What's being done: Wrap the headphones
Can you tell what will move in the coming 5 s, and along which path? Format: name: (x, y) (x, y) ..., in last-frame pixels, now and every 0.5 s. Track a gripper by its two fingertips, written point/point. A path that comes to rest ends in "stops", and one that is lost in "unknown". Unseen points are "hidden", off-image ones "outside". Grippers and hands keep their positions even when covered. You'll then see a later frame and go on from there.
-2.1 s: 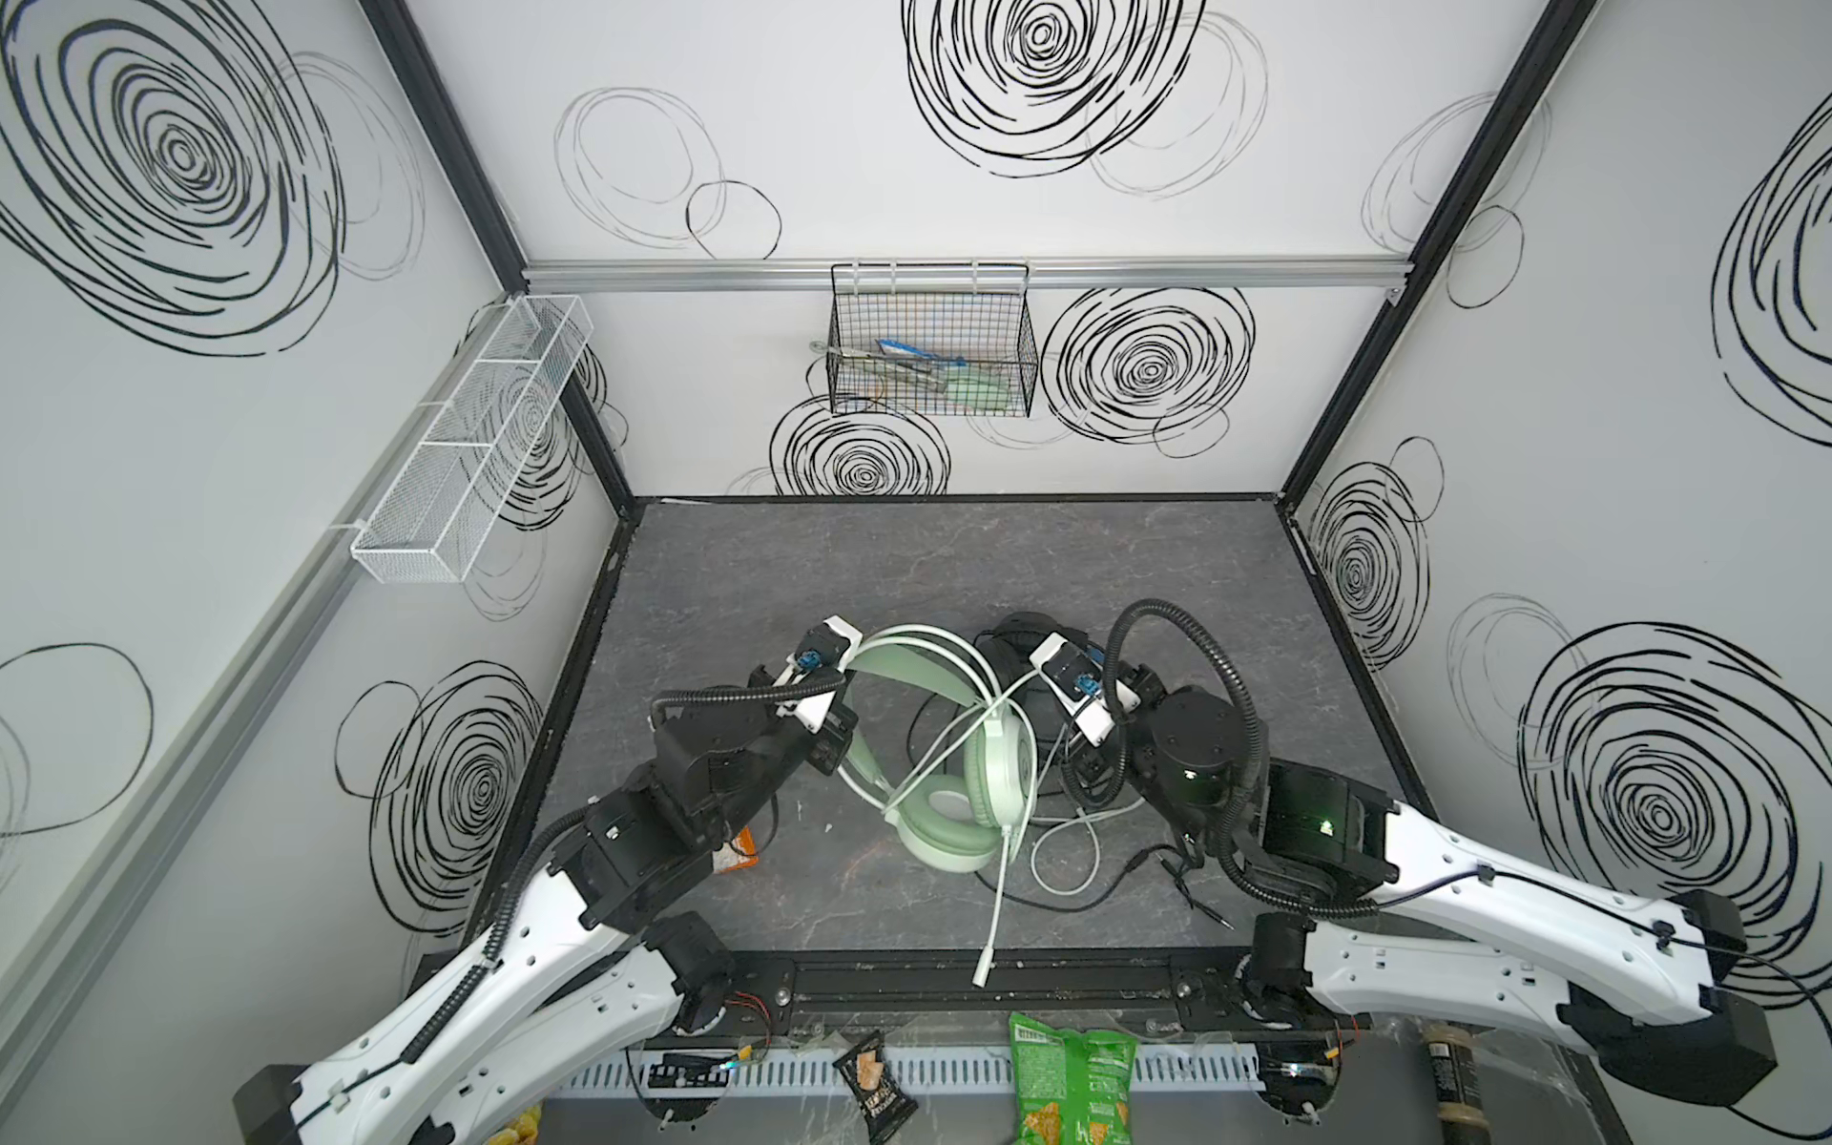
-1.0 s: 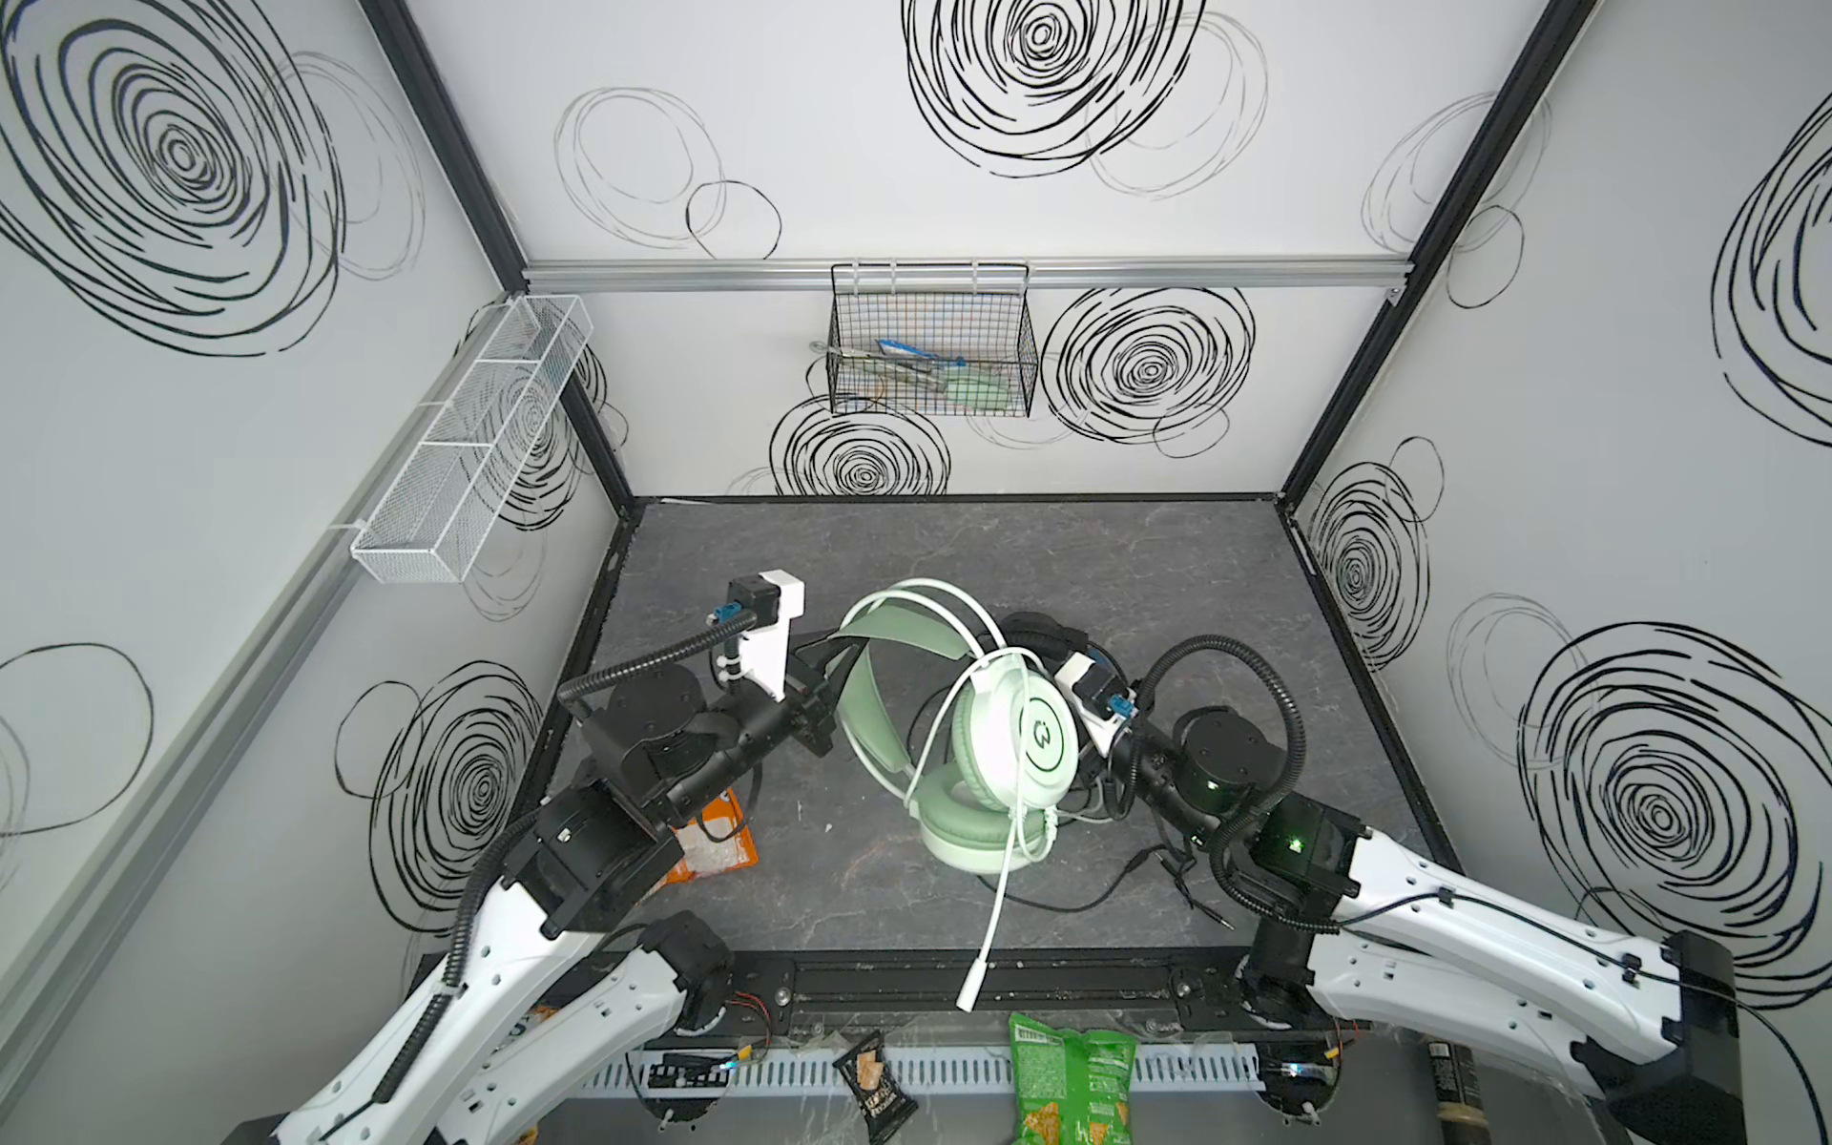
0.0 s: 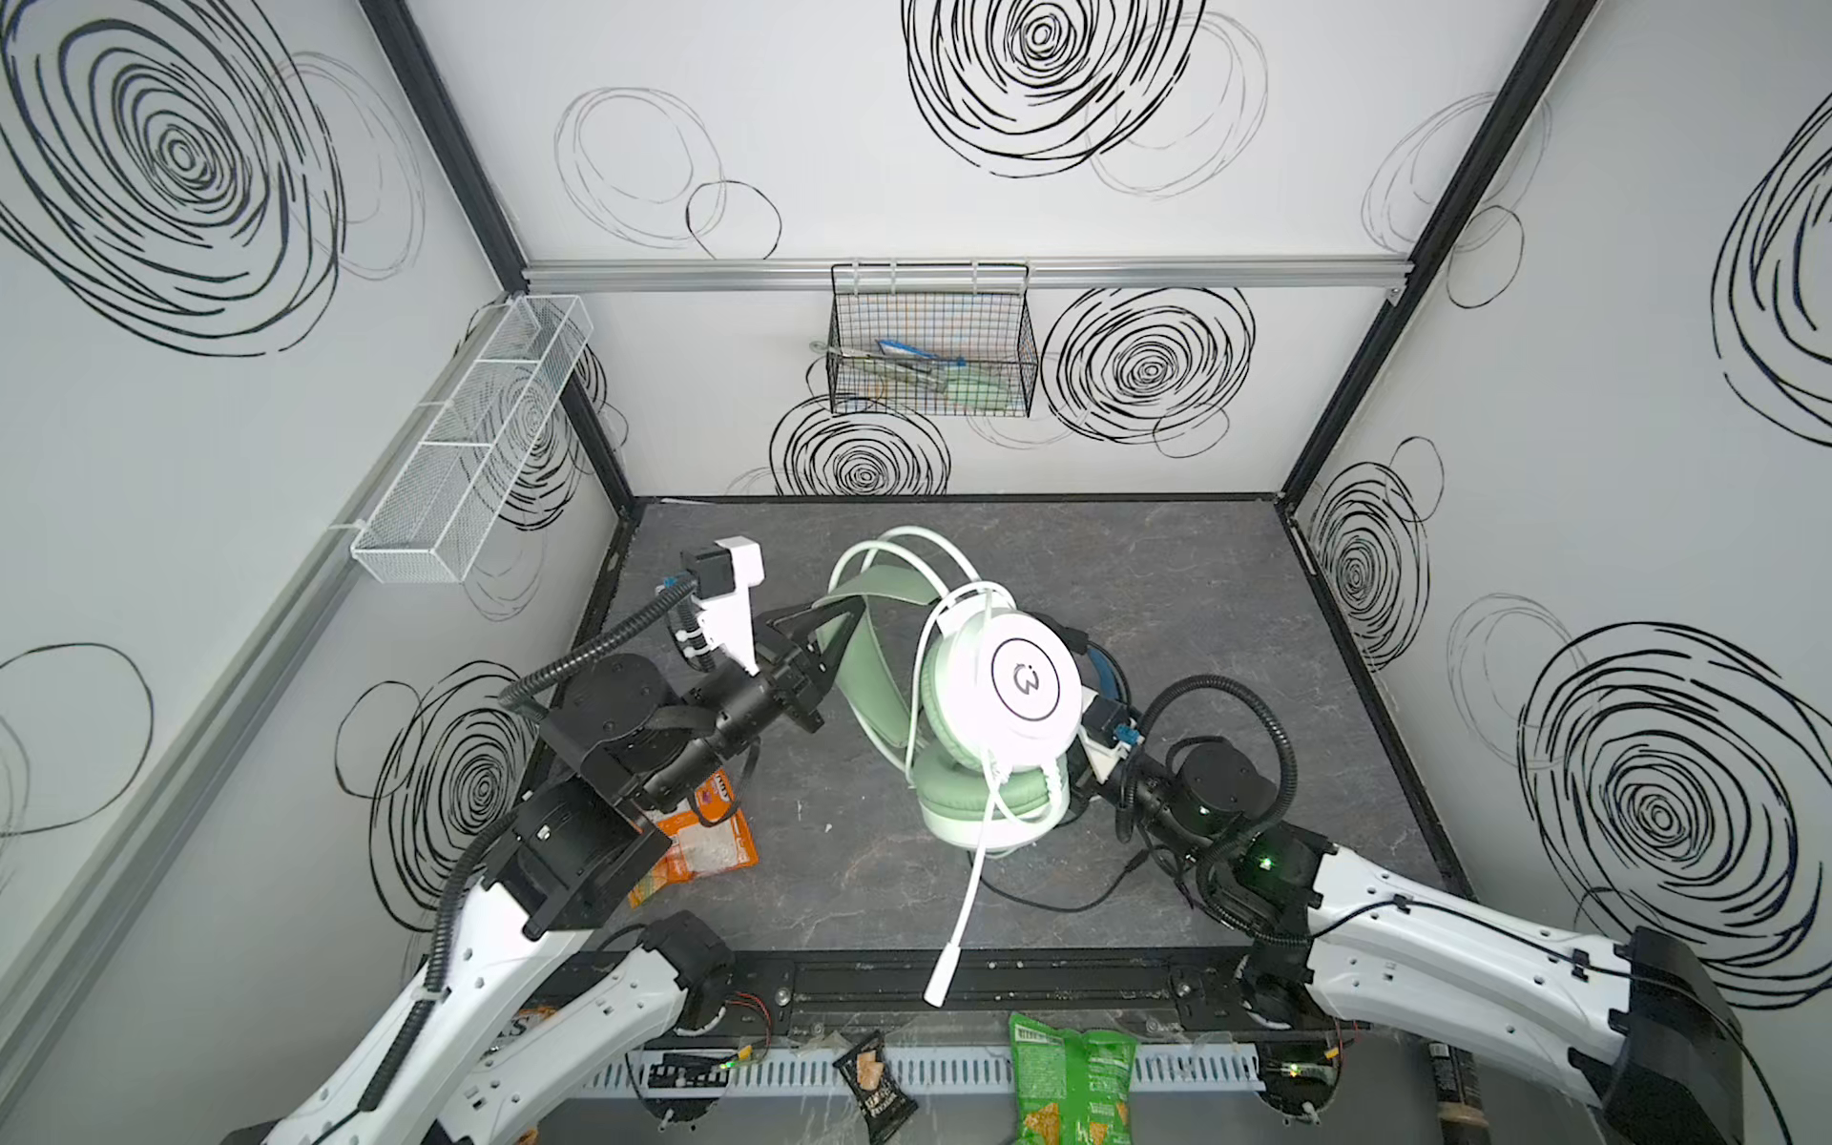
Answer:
mint green wired headphones: (959, 690) (956, 667) (938, 625) (925, 584) (918, 553) (901, 529) (901, 555) (909, 603) (922, 657) (937, 691) (943, 727)
left gripper: (865, 598)/(856, 613) (867, 581)/(856, 595) (846, 558)/(837, 573) (827, 544)/(818, 556) (815, 538)/(803, 547) (800, 535)/(789, 544) (820, 544)/(808, 553) (850, 571)/(839, 579) (873, 609)/(862, 618) (888, 635)/(877, 646) (889, 671)/(878, 684)
right gripper: (1071, 776)/(1076, 767) (1062, 784)/(1068, 776) (1037, 787)/(1043, 779) (1010, 790)/(1015, 781) (983, 796)/(989, 787) (964, 799)/(970, 790) (956, 791)/(962, 783) (959, 783)/(965, 775) (977, 774)/(983, 765) (1001, 755)/(1007, 747) (1040, 728)/(1046, 719)

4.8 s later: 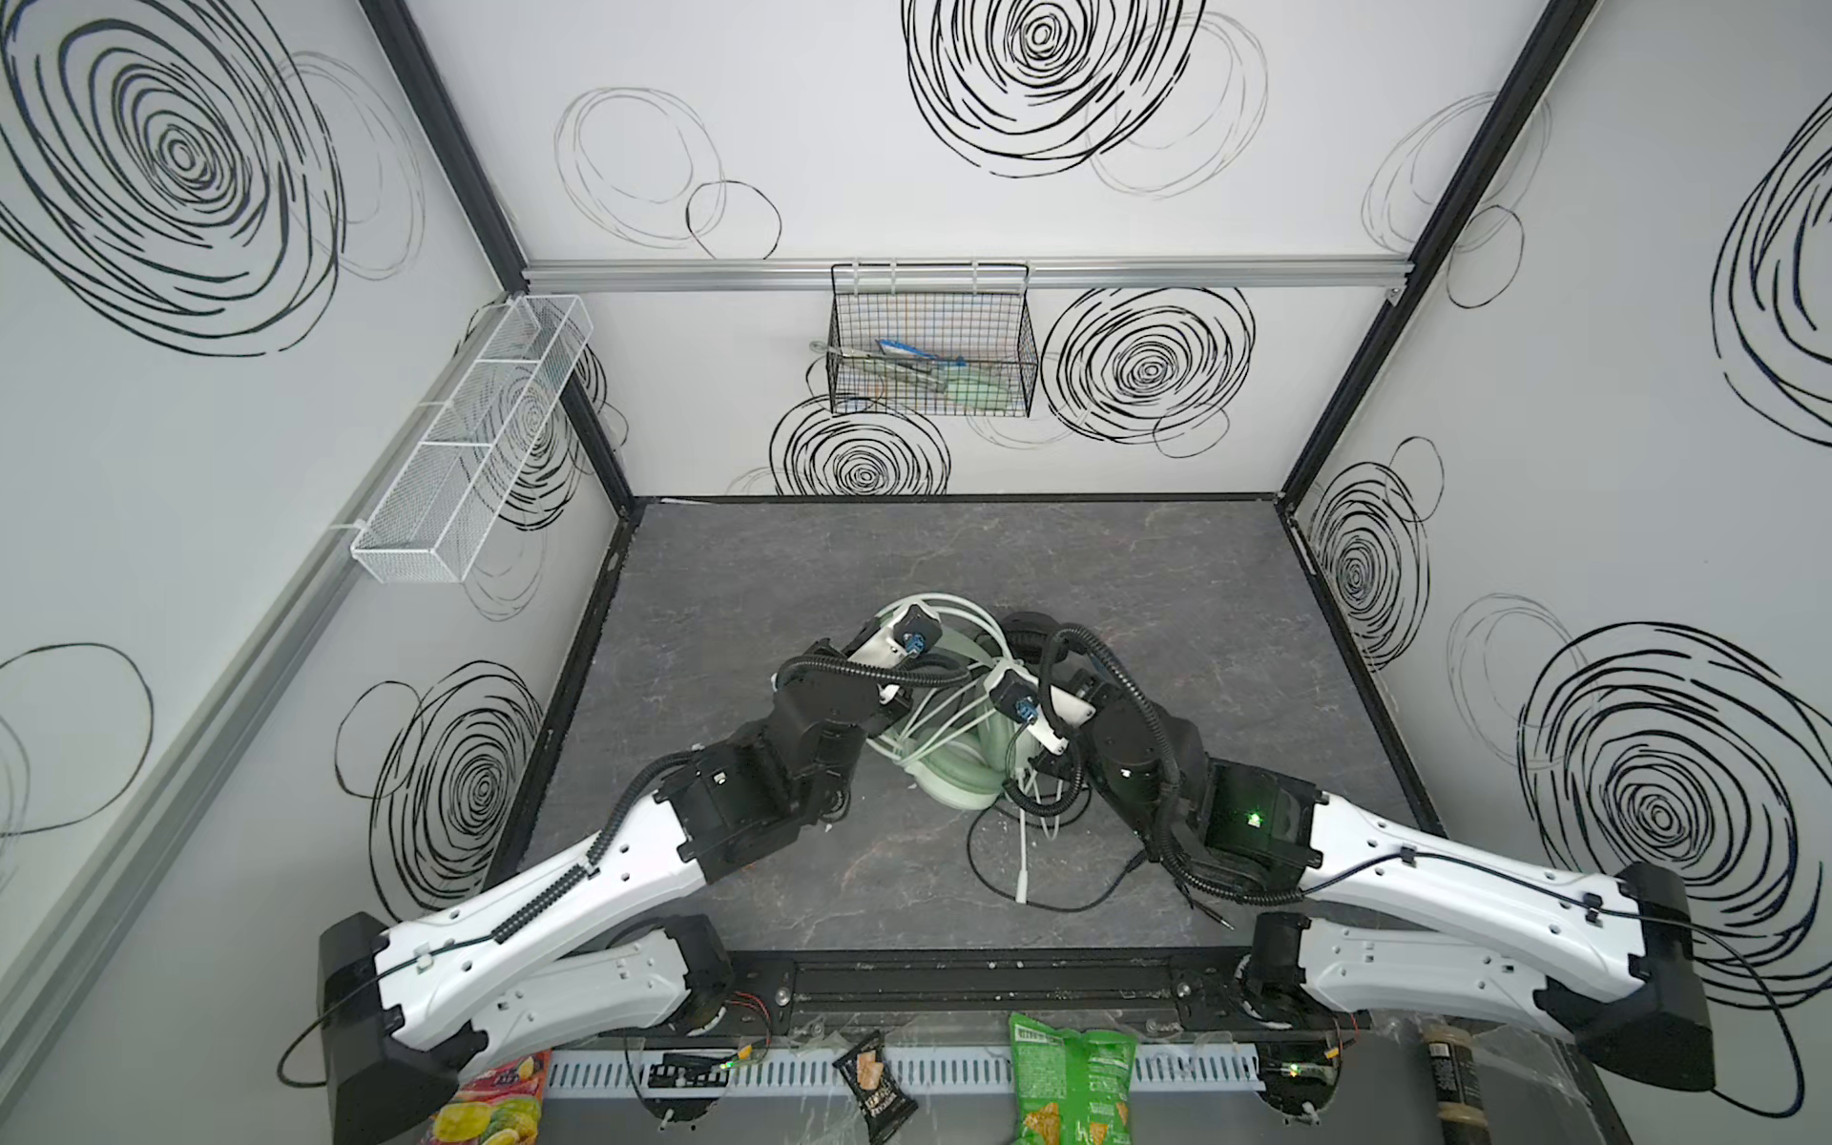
mint green wired headphones: (945, 704) (942, 753) (939, 736) (965, 708) (990, 681) (987, 632) (970, 584) (933, 550) (907, 570) (905, 584) (942, 613)
left gripper: (893, 647)/(882, 658) (884, 698)/(873, 713) (862, 687)/(850, 701) (876, 635)/(865, 650) (890, 584)/(879, 598) (886, 551)/(875, 565) (859, 530)/(847, 541) (824, 527)/(813, 535) (819, 541)/(807, 550) (821, 535)/(810, 544) (876, 561)/(865, 570)
right gripper: (1019, 739)/(1025, 730) (1065, 716)/(1071, 707) (1091, 713)/(1096, 704) (1096, 729)/(1102, 720) (1102, 744)/(1108, 736) (1071, 764)/(1077, 755) (996, 790)/(1002, 781) (956, 804)/(962, 796) (942, 799)/(948, 790) (939, 793)/(945, 784) (970, 787)/(976, 779)

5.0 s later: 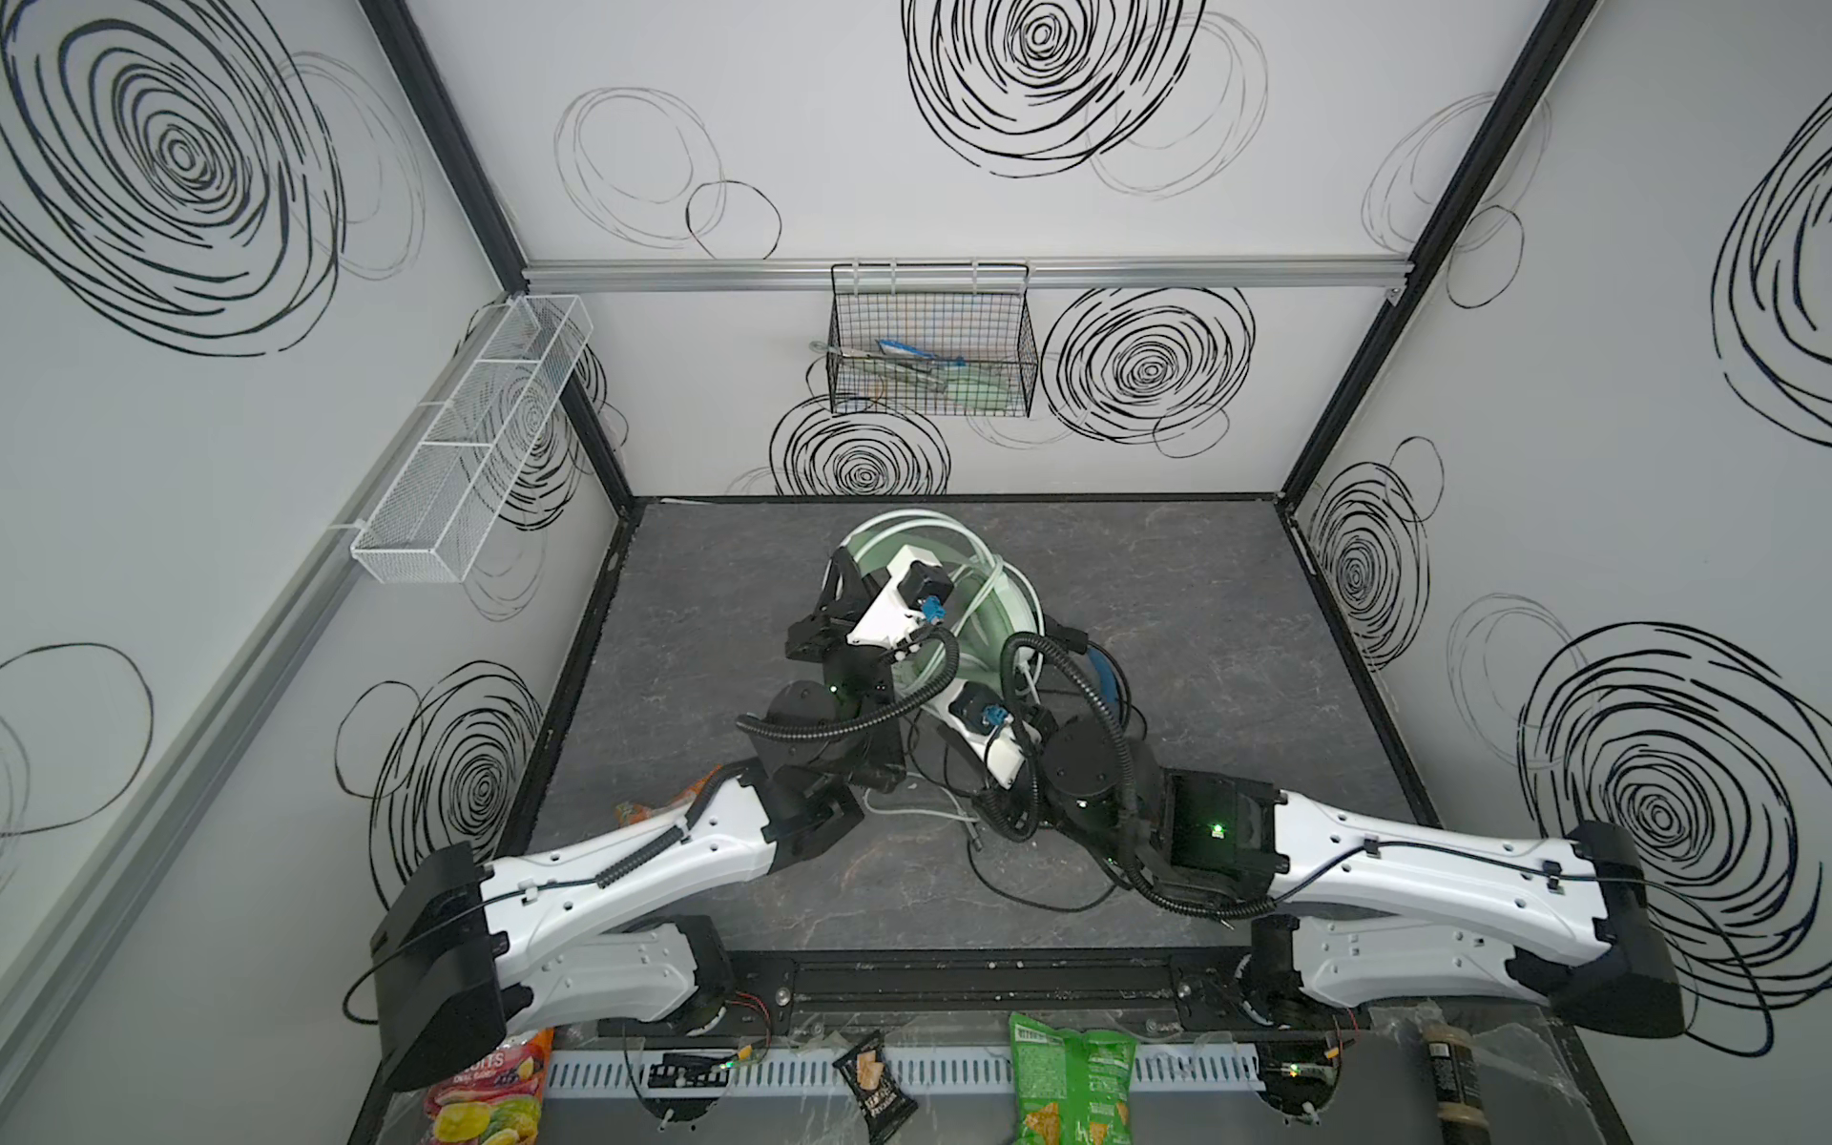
mint green wired headphones: (942, 613) (936, 630) (939, 616) (948, 621) (946, 623) (942, 625) (910, 631) (885, 640) (887, 660) (899, 678) (899, 690)
left gripper: (876, 561)/(865, 570) (876, 564)/(862, 564) (873, 553)/(859, 553) (873, 564)/(859, 564) (873, 564)/(859, 566) (873, 564)/(859, 567) (860, 566)/(846, 571) (841, 577)/(827, 583) (839, 602)/(827, 610) (856, 621)/(844, 630) (861, 631)/(849, 639)
right gripper: (970, 787)/(976, 779) (1002, 779)/(1008, 770) (1011, 772)/(1017, 763) (1025, 756)/(1030, 747) (1036, 749)/(1042, 741) (1050, 743)/(1056, 734) (1068, 735)/(1079, 724) (1077, 735)/(1095, 715) (1053, 761)/(1072, 739) (1005, 813)/(1025, 787) (990, 820)/(1008, 794)

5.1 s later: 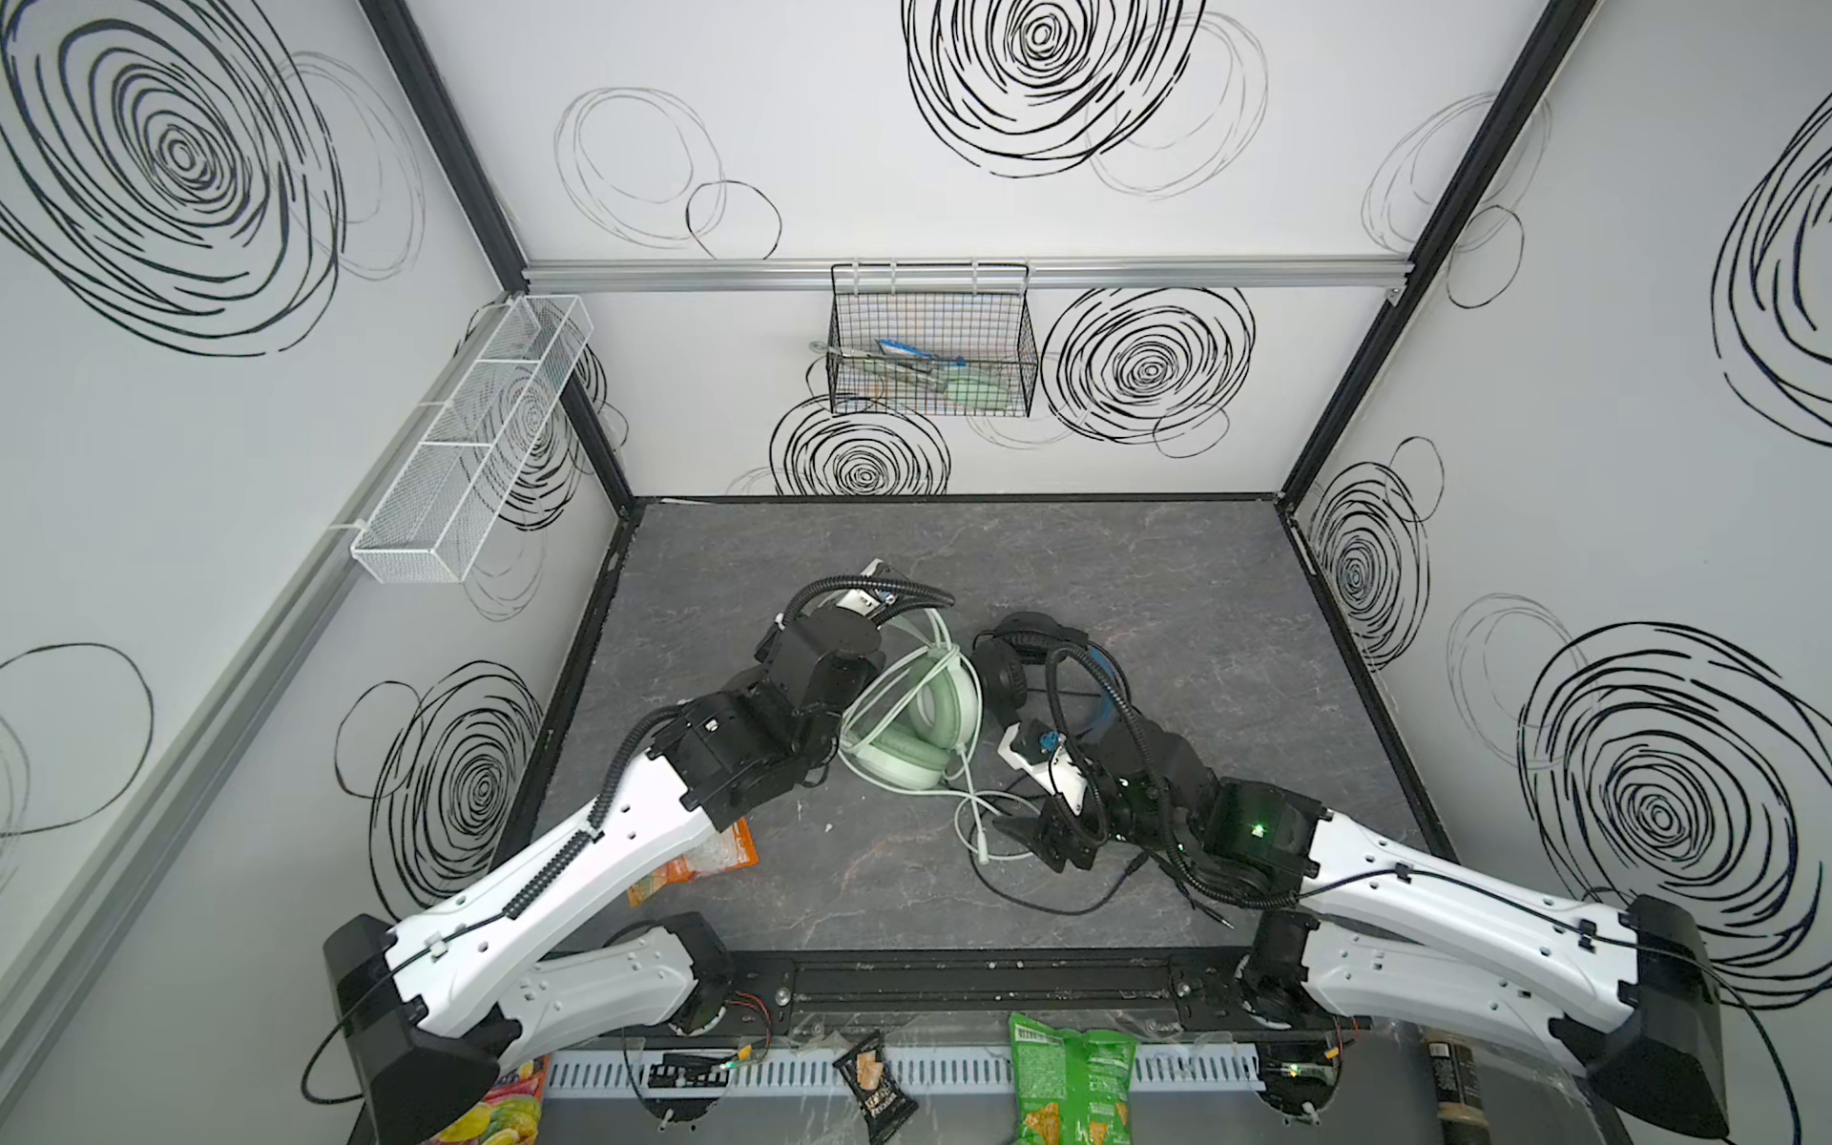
mint green wired headphones: (899, 693) (900, 694) (909, 703) (927, 730) (939, 733) (939, 741) (945, 750) (935, 779) (935, 750) (961, 721) (981, 698)
left gripper: (862, 633)/(850, 641) (862, 634)/(850, 643) (867, 645)/(855, 654) (879, 676)/(867, 687) (882, 681)/(870, 693) (882, 690)/(870, 701) (877, 701)/(866, 715) (866, 728)/(855, 742) (854, 697)/(842, 711) (871, 646)/(860, 660) (884, 610)/(873, 624)
right gripper: (988, 822)/(1005, 796) (988, 792)/(997, 779) (1007, 755)/(1013, 746) (1019, 739)/(1025, 730) (1019, 750)/(1025, 741) (1011, 773)/(1016, 764) (1038, 727)/(1044, 718) (1087, 699)/(1093, 690) (1107, 694)/(1113, 686) (1106, 717)/(1112, 708) (1097, 741)/(1103, 733)

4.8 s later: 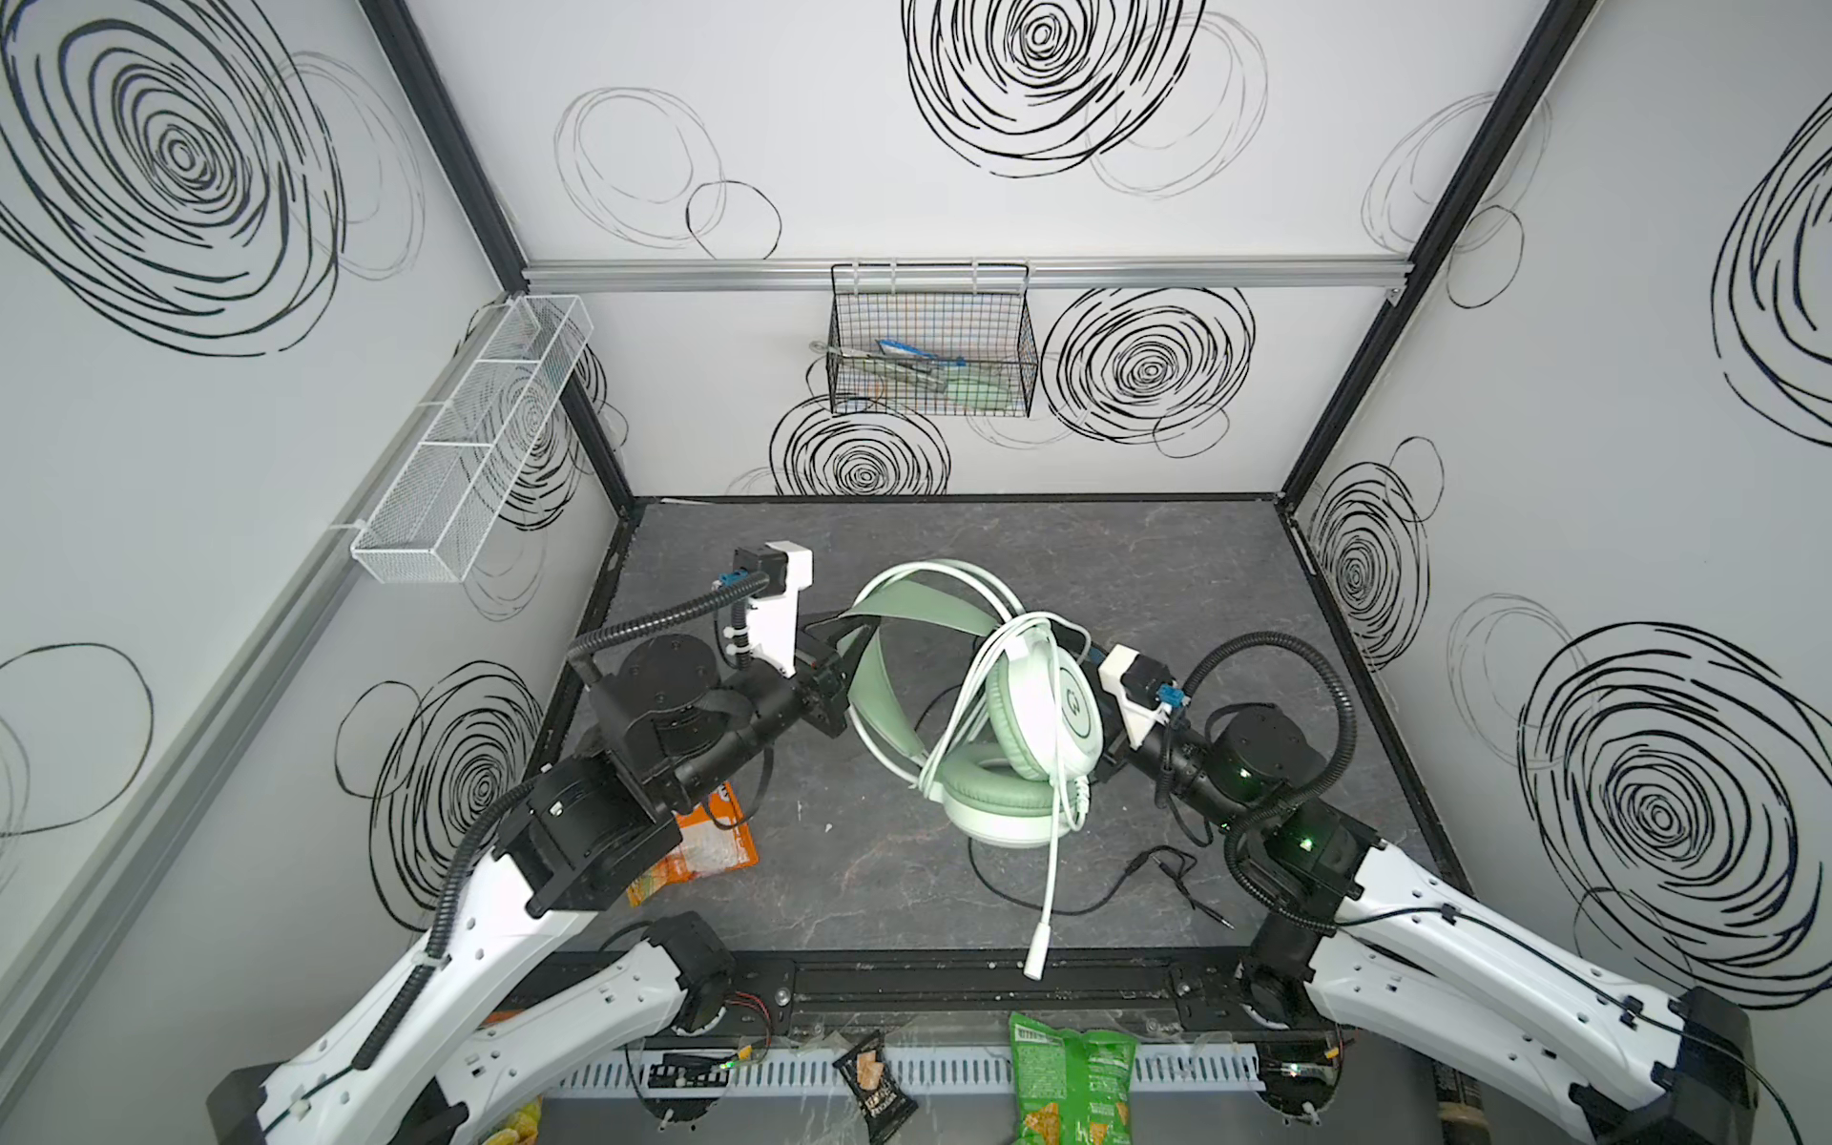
mint green wired headphones: (976, 704) (989, 688) (1000, 674) (997, 663) (972, 628) (946, 610) (921, 615) (909, 641) (917, 668) (933, 700) (943, 724)
left gripper: (882, 615)/(870, 630) (888, 601)/(877, 615) (894, 589)/(882, 603) (891, 582)/(880, 596) (864, 570)/(855, 584) (839, 569)/(830, 583) (817, 585)/(808, 600) (810, 615)/(801, 629) (825, 638)/(815, 653) (854, 661)/(843, 676) (875, 677)/(864, 692)
right gripper: (1105, 730)/(1111, 721) (1086, 759)/(1092, 750) (1059, 787)/(1065, 778) (1005, 808)/(1011, 800) (964, 813)/(970, 805) (926, 831)/(933, 822) (896, 857)/(905, 849) (893, 846)/(902, 837) (897, 814)/(906, 805) (884, 804)/(892, 796) (889, 838)/(895, 830)

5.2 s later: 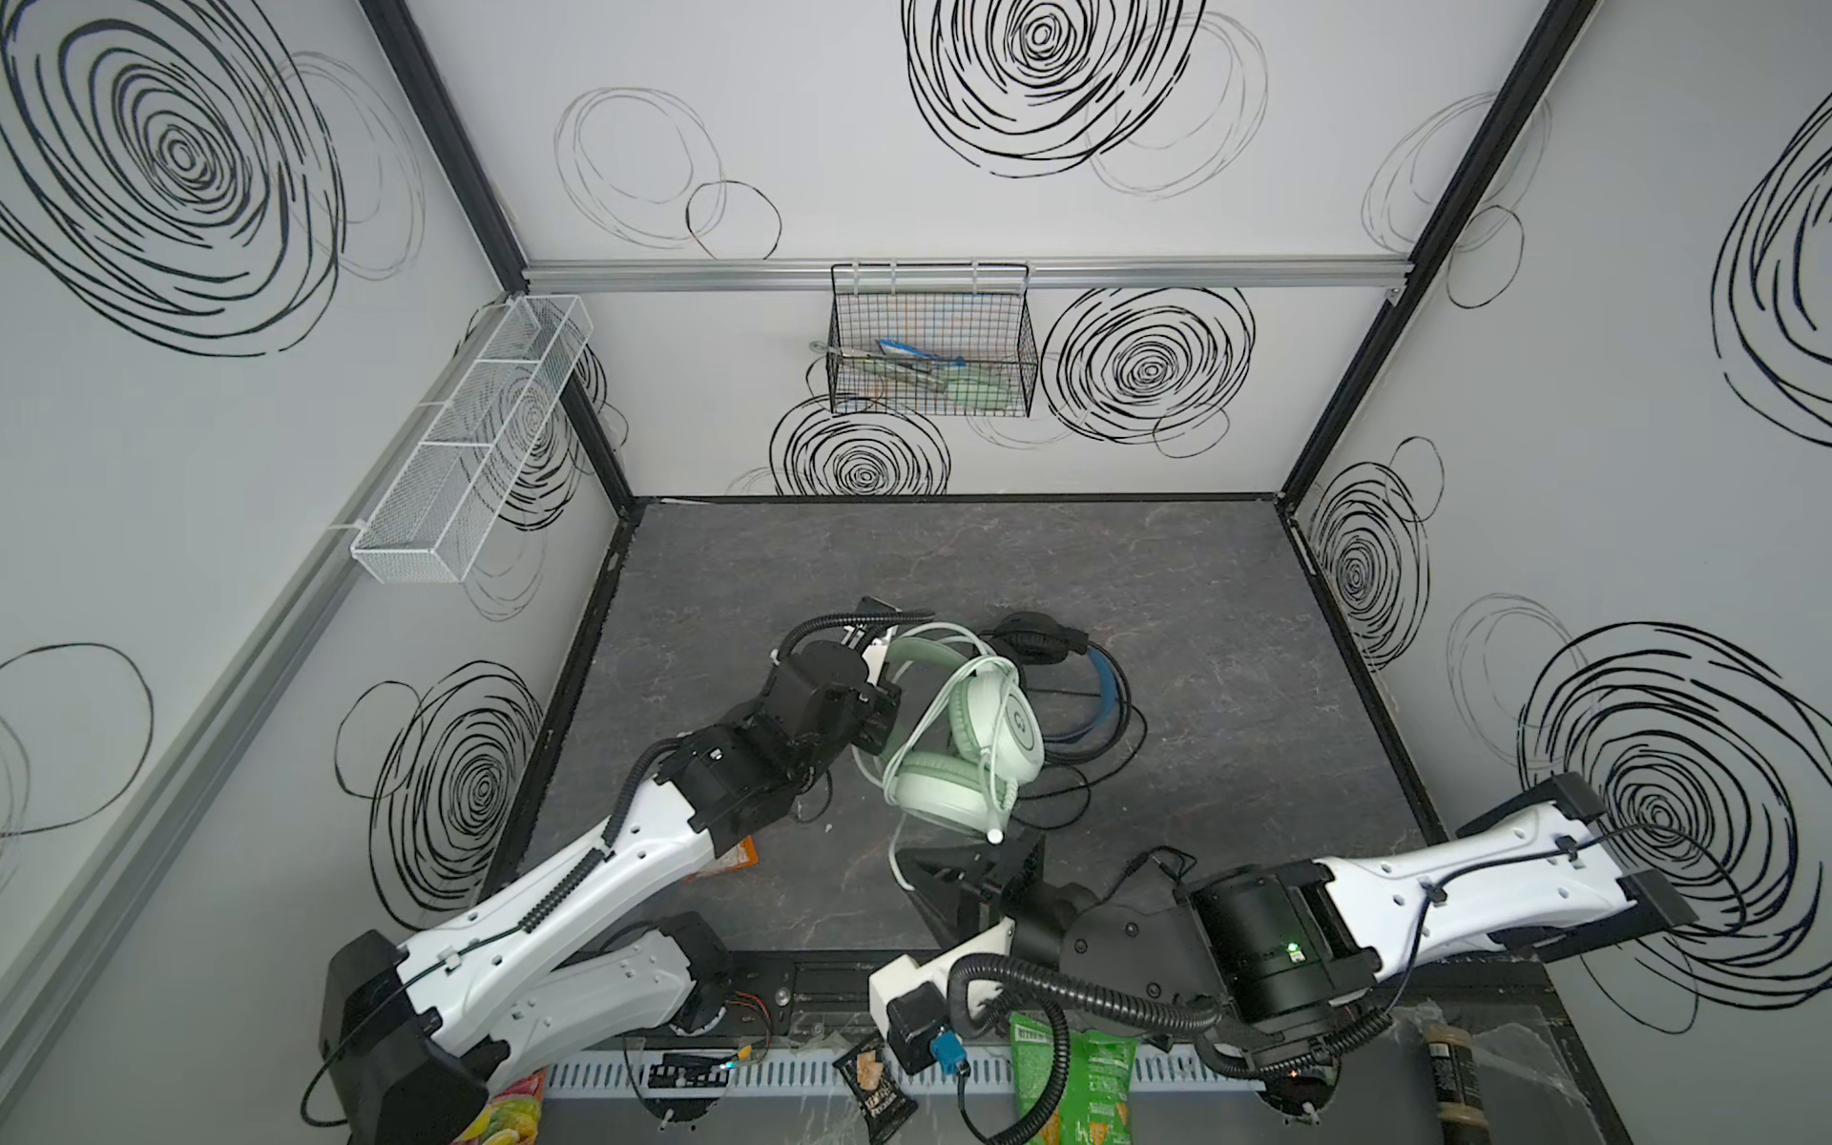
mint green wired headphones: (948, 733) (927, 744) (916, 722) (904, 700) (904, 689) (905, 682) (895, 672) (884, 660) (877, 657) (869, 665) (879, 688)
left gripper: (884, 684)/(873, 698) (867, 704)/(856, 718) (841, 692)/(831, 707) (815, 681)/(806, 695) (808, 672)/(801, 686) (807, 665)/(801, 680) (798, 658)/(792, 672) (786, 650)/(780, 664) (781, 649)/(775, 663) (777, 659)/(771, 674) (789, 673)/(781, 687)
right gripper: (896, 859)/(902, 850) (879, 839)/(887, 827) (923, 869)/(937, 855) (967, 899)/(986, 882) (969, 898)/(992, 881) (947, 857)/(970, 842) (927, 840)/(948, 827) (909, 831)/(927, 819) (889, 837)/(898, 826) (828, 858)/(837, 849) (823, 816)/(831, 807)

